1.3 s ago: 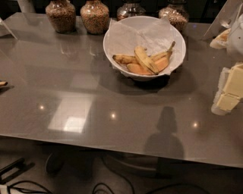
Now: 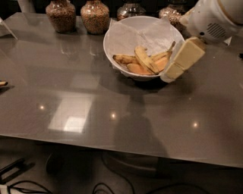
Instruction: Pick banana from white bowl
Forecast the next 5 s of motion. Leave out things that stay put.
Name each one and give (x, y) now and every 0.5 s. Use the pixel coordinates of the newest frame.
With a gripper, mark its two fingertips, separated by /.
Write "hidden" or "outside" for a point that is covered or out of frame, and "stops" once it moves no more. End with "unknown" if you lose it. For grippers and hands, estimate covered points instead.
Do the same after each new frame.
yellow banana: (145, 61) (145, 61) (145, 61) (145, 61) (145, 61) (145, 61) (145, 61) (145, 61) (146, 60) (147, 58) (147, 50)
robot gripper with cream fingers: (166, 80)/(181, 21) (162, 76)/(182, 19) (161, 75)/(184, 19) (151, 71)/(178, 28) (142, 67)/(168, 35) (139, 66)/(162, 40) (135, 66)/(157, 45) (134, 68)/(155, 49) (137, 68)/(151, 54) (141, 64)/(150, 54) (142, 57)/(150, 47)

